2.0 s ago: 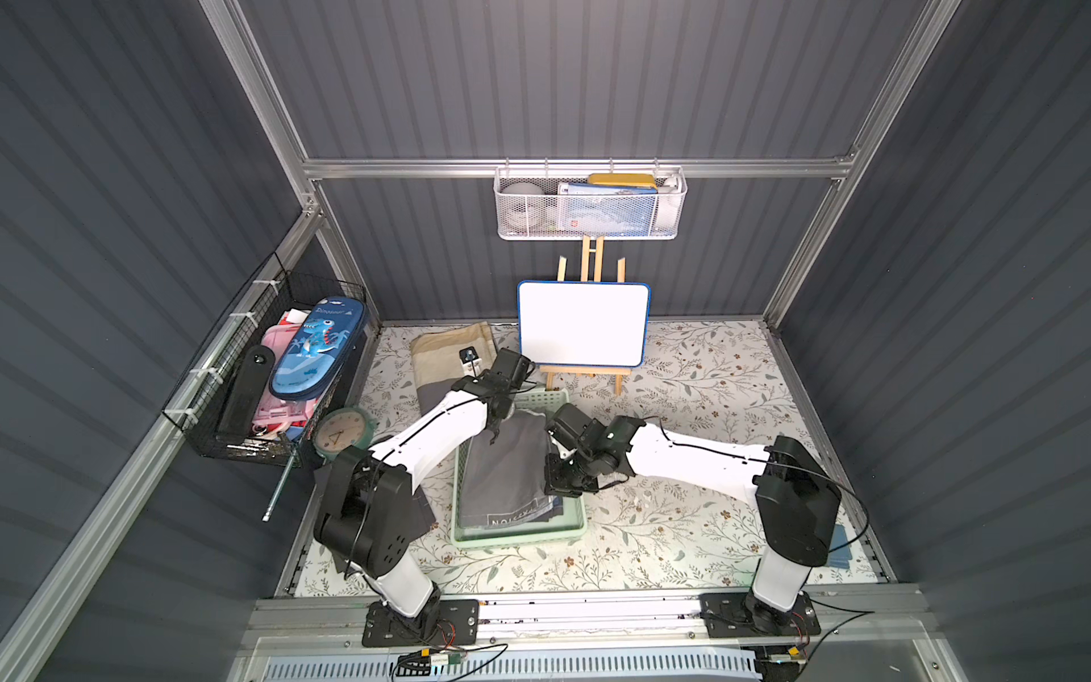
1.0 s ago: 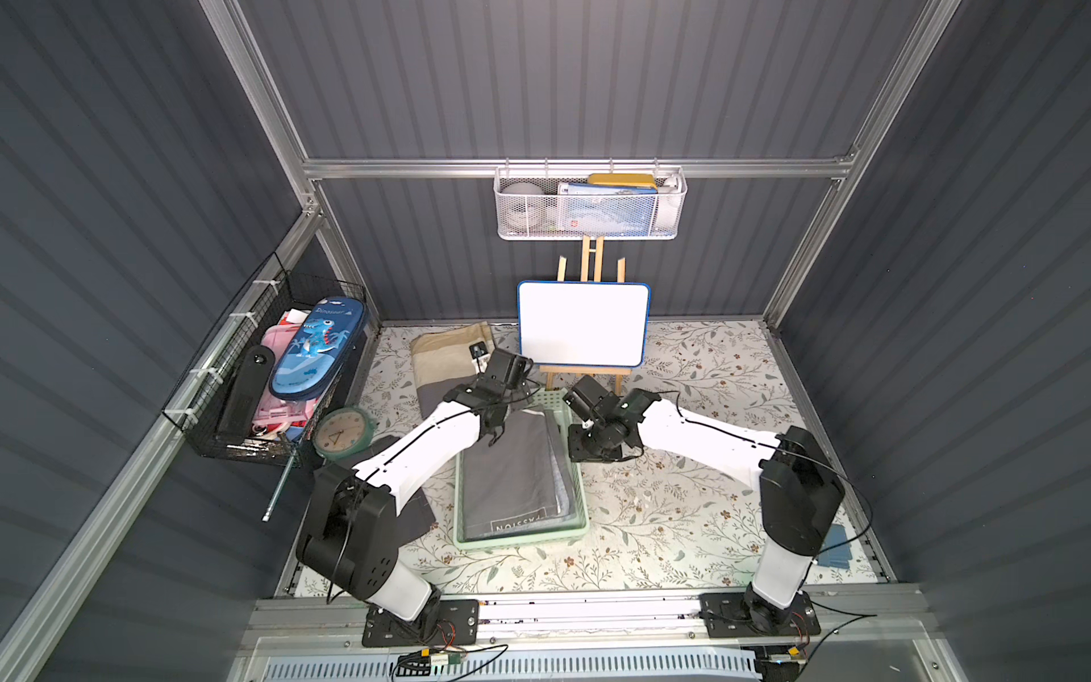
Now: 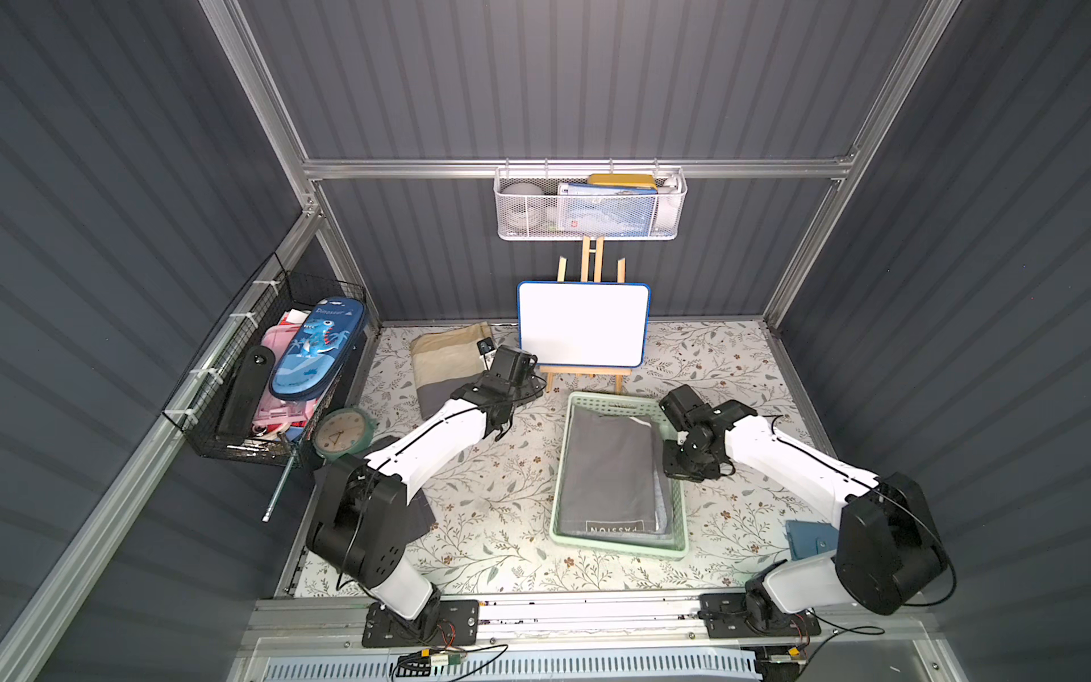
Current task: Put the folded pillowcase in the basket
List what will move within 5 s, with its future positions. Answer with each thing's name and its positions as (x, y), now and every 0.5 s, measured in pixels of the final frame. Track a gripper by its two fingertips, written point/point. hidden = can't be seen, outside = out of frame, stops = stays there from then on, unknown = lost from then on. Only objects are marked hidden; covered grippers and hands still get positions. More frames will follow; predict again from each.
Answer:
light green plastic basket: (620, 472) (634, 462) (638, 459) (638, 459) (638, 459) (640, 459) (663, 459) (680, 459) stops
grey pillowcase with lettering: (615, 474) (626, 466) (629, 464) (629, 464) (629, 464) (632, 464) (654, 464) (672, 464) stops
beige and grey pillowcase: (457, 370) (457, 370) (457, 370) (464, 376) (484, 398) (507, 438) (515, 455) stops
robot's left gripper: (496, 391)/(529, 378) (488, 391)/(522, 379) (459, 394)/(488, 379) (474, 395)/(497, 380) (507, 424)/(529, 408) (528, 476)/(549, 455) (531, 479)/(555, 453) (471, 413)/(497, 382) (445, 423)/(472, 395) (445, 432)/(472, 406) (449, 426)/(470, 406)
robot's right gripper: (676, 474)/(679, 475) (687, 456)/(694, 456) (680, 442)/(698, 444) (668, 441)/(684, 444) (586, 432)/(600, 431) (551, 443)/(563, 444) (577, 452)/(590, 453) (566, 474)/(593, 472) (555, 483)/(582, 482) (554, 493)/(564, 493) (557, 492)/(560, 492)

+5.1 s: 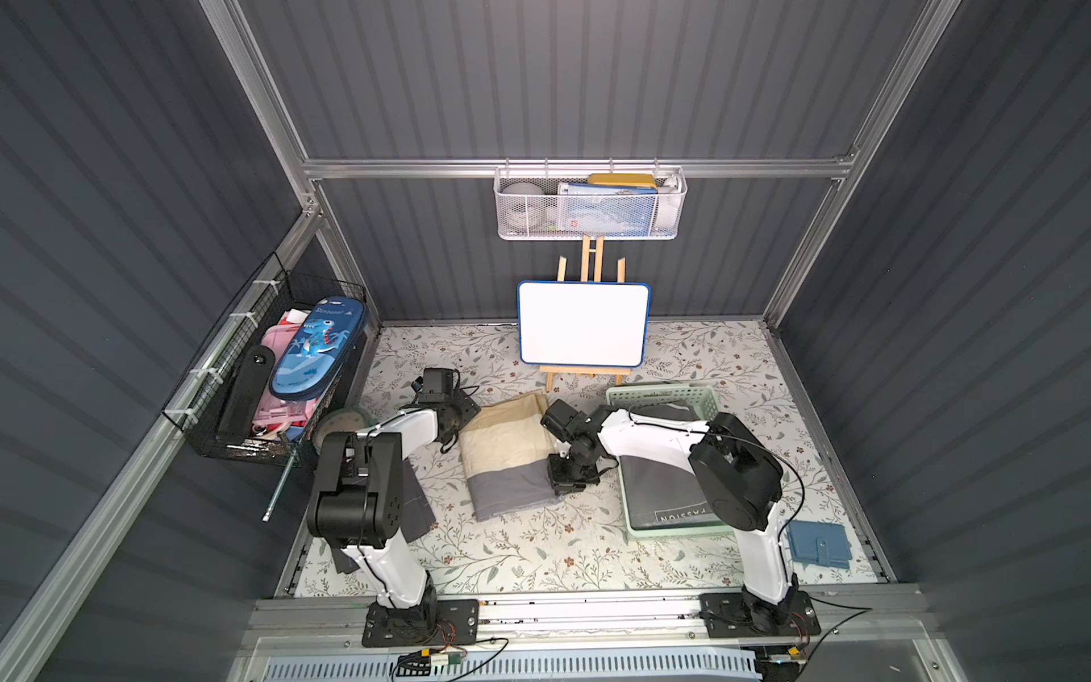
beige and grey pillowcase: (513, 455) (513, 455) (525, 440) (565, 413) (661, 420) (684, 445) (682, 450) (680, 456) stops
robot's left gripper: (452, 426)/(471, 408) (462, 422)/(467, 417) (464, 397)/(465, 396) (524, 349)/(525, 349) (629, 365)/(630, 365) (649, 392)/(650, 392) (646, 387)/(647, 387) (635, 404)/(635, 404) (631, 401)/(638, 400) (620, 400)/(636, 397) (627, 385)/(640, 382)
robot's right gripper: (557, 492)/(560, 492) (557, 492)/(560, 492) (560, 465)/(563, 465) (608, 434)/(611, 434) (704, 447)/(706, 448) (724, 466)/(727, 467) (720, 474)/(723, 475) (724, 482)/(726, 483) (715, 489)/(724, 493) (715, 484)/(736, 493) (719, 475)/(723, 477)

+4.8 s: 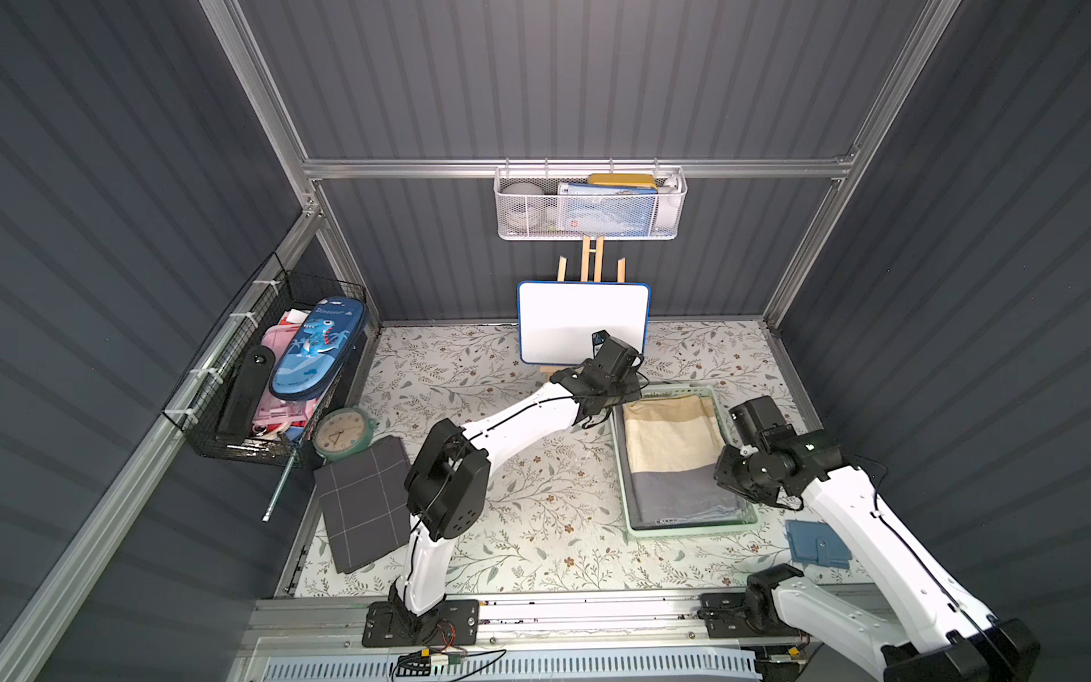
dark checked pillowcase: (372, 503) (372, 503) (372, 503) (372, 503) (372, 503) (372, 503) (372, 503) (372, 503) (372, 503) (468, 487) (544, 481)
robot's left gripper: (620, 385)/(637, 382) (653, 395)/(664, 393) (633, 417)/(644, 415) (605, 385)/(630, 376) (540, 387)/(568, 367) (482, 336)/(511, 315) (491, 327)/(522, 307) (496, 327)/(527, 309) (496, 330)/(528, 312) (512, 337)/(544, 321) (525, 403)/(548, 387)
robot's right gripper: (719, 478)/(732, 484) (716, 487)/(720, 488) (706, 489)/(709, 490) (695, 465)/(706, 470) (593, 467)/(611, 468) (486, 503)/(504, 498) (441, 535)/(461, 528) (416, 524)/(437, 517) (425, 526)/(426, 525) (523, 489)/(523, 489) (591, 507)/(592, 507)

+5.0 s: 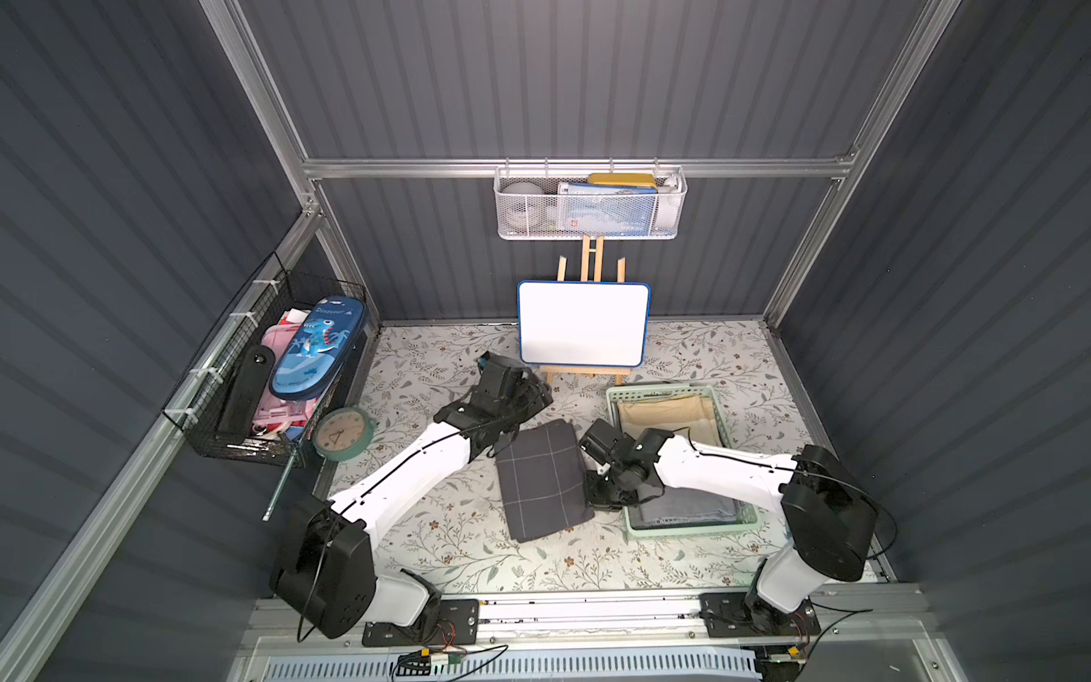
dark checked pillowcase: (544, 481) (545, 483) (545, 483) (545, 483) (547, 483) (565, 449) (612, 429) (652, 446) (677, 455) stops
robot's left gripper: (525, 403)/(548, 387) (500, 413)/(526, 392) (487, 445)/(512, 427) (486, 449)/(510, 433) (503, 439)/(507, 437) (506, 416)/(507, 415) (599, 369)/(600, 369) (630, 400)/(631, 400) (628, 411)/(630, 411) (603, 399)/(642, 392) (515, 334)/(564, 321)
robot's right gripper: (591, 507)/(592, 507) (591, 514)/(614, 512) (582, 522)/(605, 519) (579, 522)/(596, 520) (582, 523)/(593, 522) (586, 501)/(587, 501) (676, 444)/(678, 444) (722, 474)/(724, 475) (722, 475)/(731, 480) (725, 466)/(747, 478) (717, 403)/(760, 425)

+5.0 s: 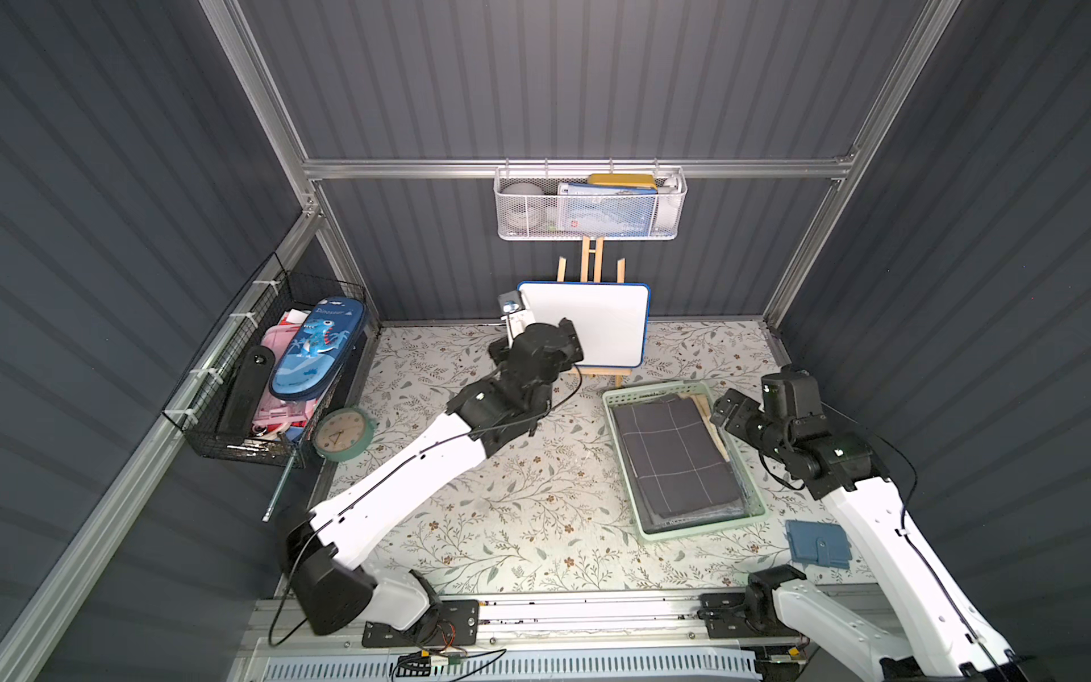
light green plastic basket: (682, 457) (682, 457) (682, 457) (682, 457) (682, 457) (681, 457) (665, 460) (624, 460) (596, 450) stops
beige and grey pillowcase: (682, 459) (682, 459) (682, 459) (682, 459) (682, 459) (681, 459) (667, 462) (627, 462) (597, 452) stops
dark checked pillowcase: (677, 457) (677, 457) (677, 457) (677, 457) (677, 457) (676, 457) (662, 460) (622, 459) (591, 449) stops
robot's left gripper: (515, 334)/(564, 321) (378, 358)/(428, 347) (437, 327)/(482, 325) (435, 335)/(458, 325) (604, 442)/(628, 437) (612, 463)/(636, 457) (611, 464)/(613, 463) (543, 466)/(545, 466) (506, 446)/(546, 443) (465, 396)/(512, 382) (375, 385)/(421, 367)
robot's right gripper: (717, 403)/(760, 425) (710, 363)/(758, 362) (759, 350)/(804, 369) (728, 363)/(748, 391) (733, 358)/(760, 383) (734, 362)/(764, 386) (735, 362)/(766, 386) (733, 363)/(764, 386) (732, 363)/(763, 386) (719, 373)/(754, 392) (709, 401)/(749, 409)

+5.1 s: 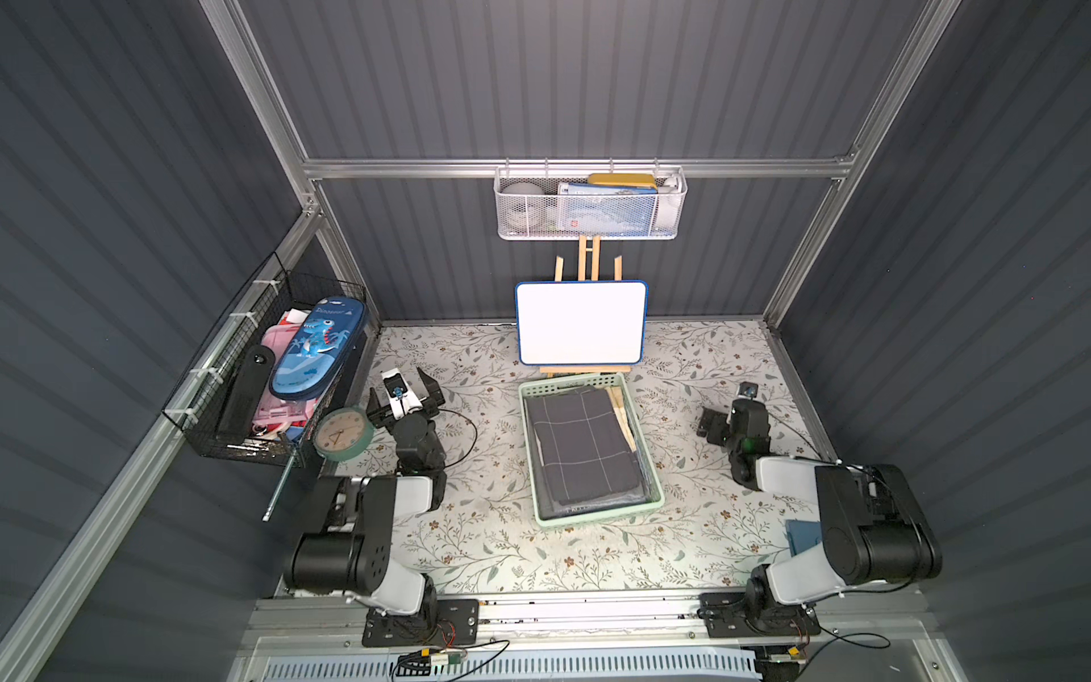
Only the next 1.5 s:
robot's left gripper: (376, 389)/(420, 372) (403, 387)/(445, 378) (396, 375)/(439, 364) (396, 375)/(438, 364)

